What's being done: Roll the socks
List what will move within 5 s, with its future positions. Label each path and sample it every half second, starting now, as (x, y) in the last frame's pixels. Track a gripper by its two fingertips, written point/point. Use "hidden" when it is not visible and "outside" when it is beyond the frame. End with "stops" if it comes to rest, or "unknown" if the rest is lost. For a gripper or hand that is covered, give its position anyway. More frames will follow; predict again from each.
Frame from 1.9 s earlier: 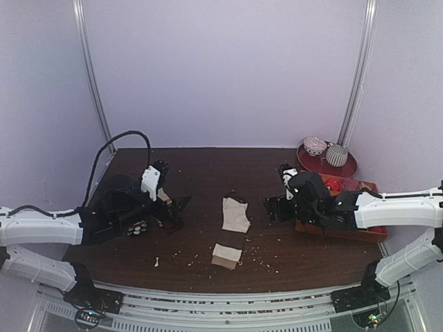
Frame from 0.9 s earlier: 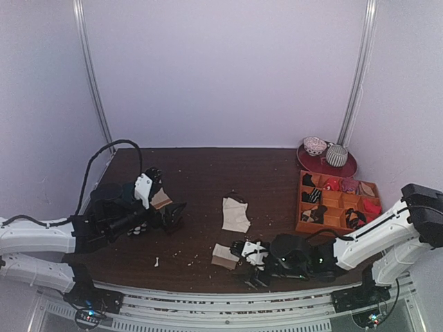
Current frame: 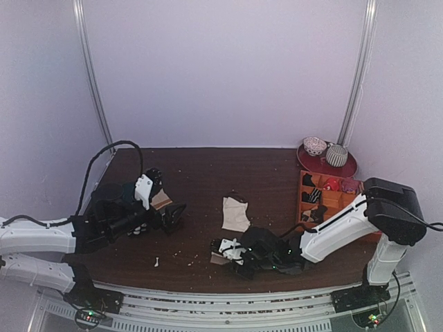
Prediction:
left gripper: (186, 204)/(183, 223) (188, 216)/(184, 223) (199, 248)/(194, 253) (213, 262)/(209, 266) (225, 262)/(222, 267) (230, 258)/(228, 263) (230, 257)/(228, 261) (224, 258)/(222, 262) stops
right gripper: (227, 266)/(244, 277) (228, 261)/(243, 266) (229, 258)/(235, 261) (231, 257)/(234, 260) (232, 257)/(234, 259) (232, 257)/(235, 259) (234, 254)/(239, 257) (242, 245)/(253, 252) (234, 258)/(251, 267) (231, 262)/(249, 271) (232, 258)/(247, 267)

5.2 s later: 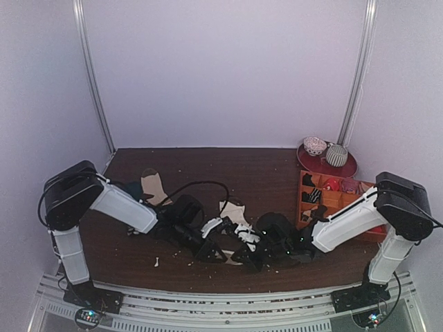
left gripper: (227, 259)/(225, 262) (227, 249)/(222, 254) (221, 256)/(217, 264) (223, 255)/(217, 263) (226, 256)/(222, 262) (229, 258)/(227, 262) (226, 260)/(224, 264) (226, 260)/(224, 264) (221, 257)/(219, 265) (220, 248)/(215, 252) (225, 257)/(221, 263)
right gripper: (232, 257)/(246, 266) (236, 255)/(241, 259) (237, 255)/(239, 258) (238, 255)/(240, 258) (242, 248)/(247, 252) (247, 241)/(257, 246) (242, 261)/(260, 269) (239, 268)/(258, 273) (237, 257)/(249, 264) (237, 255)/(241, 259) (237, 256)/(241, 259)

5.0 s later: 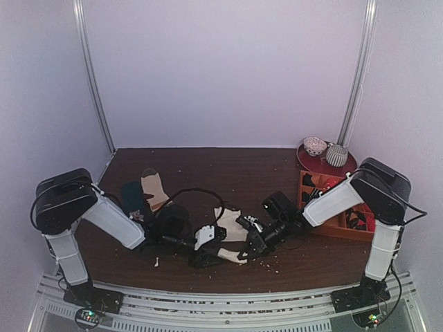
cream and brown sock: (232, 235) (232, 235) (231, 236) (227, 239) (226, 239) (226, 239) (221, 238) (221, 240) (228, 247) stops
left gripper: (224, 257)/(221, 263) (231, 259)/(228, 262) (232, 257)/(230, 260) (227, 259)/(224, 263) (226, 259)/(224, 263) (225, 259)/(223, 263) (212, 257)/(210, 264) (205, 258)/(200, 262) (220, 269)/(215, 274) (232, 272)/(227, 278) (233, 266)/(230, 271)
right gripper: (237, 256)/(241, 259) (238, 256)/(241, 260) (240, 257)/(245, 261) (248, 263)/(266, 271) (239, 267)/(259, 276) (235, 268)/(254, 278) (230, 261)/(245, 269) (228, 262)/(234, 265) (233, 268)/(238, 271) stops

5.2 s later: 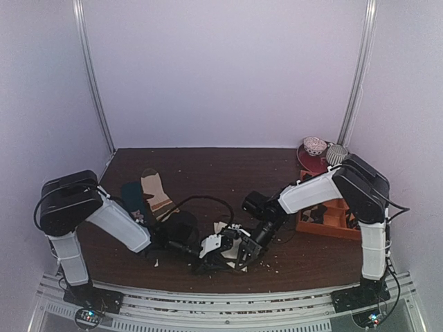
left gripper: (234, 264)/(230, 268) (231, 263)/(229, 267) (229, 264)/(227, 268) (228, 264)/(226, 268) (222, 255)/(219, 260) (216, 259)/(212, 264) (219, 260)/(214, 265) (224, 259)/(219, 265) (229, 260)/(226, 263) stops
right gripper: (236, 266)/(240, 269) (237, 249)/(246, 253) (234, 266)/(254, 272) (233, 272)/(253, 281) (233, 263)/(249, 271) (233, 256)/(241, 259) (236, 257)/(240, 259) (239, 259)/(243, 261) (241, 258)/(248, 261) (239, 264)/(257, 271) (237, 270)/(256, 278)

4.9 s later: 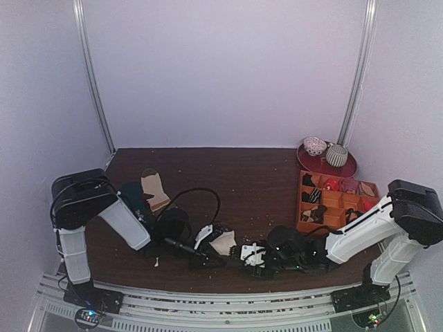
cream and brown sock: (224, 248) (224, 248) (224, 248) (221, 247) (215, 246) (211, 250) (211, 251) (213, 251) (214, 252) (217, 254) (218, 256)
left gripper: (226, 262)/(224, 266) (226, 262)/(224, 266) (226, 262)/(224, 266) (218, 259)/(215, 263) (202, 253)/(197, 259) (189, 255)/(180, 262) (204, 266)/(198, 273) (212, 258)/(212, 272) (216, 262)/(214, 271) (219, 267)/(217, 271) (220, 269)/(217, 273)
right gripper: (237, 270)/(257, 277) (235, 270)/(255, 279) (233, 271)/(252, 281) (228, 267)/(245, 275) (223, 261)/(234, 264) (220, 266)/(226, 267) (219, 265)/(225, 266) (219, 266)/(224, 267) (220, 266)/(225, 268) (225, 261)/(231, 264) (230, 266)/(243, 272)

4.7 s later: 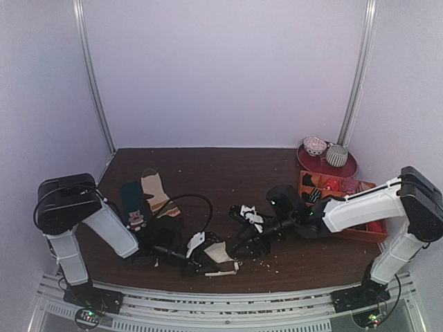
cream and brown sock: (219, 256) (217, 257) (217, 257) (214, 259) (209, 261) (210, 262) (211, 263) (213, 264) (214, 266) (214, 266) (217, 263)
left gripper: (220, 268)/(217, 273) (220, 270)/(217, 274) (220, 270)/(217, 274) (214, 267)/(209, 273) (195, 261)/(190, 267) (201, 262)/(200, 274) (211, 267)/(207, 280) (213, 273)/(210, 281) stops
right gripper: (230, 252)/(238, 259) (229, 278)/(246, 283) (229, 278)/(247, 285) (225, 277)/(241, 282) (220, 276)/(228, 279) (218, 276)/(223, 278) (217, 276)/(222, 278) (219, 276)/(224, 278) (219, 256)/(224, 258) (208, 245)/(216, 247) (208, 247)/(221, 253)

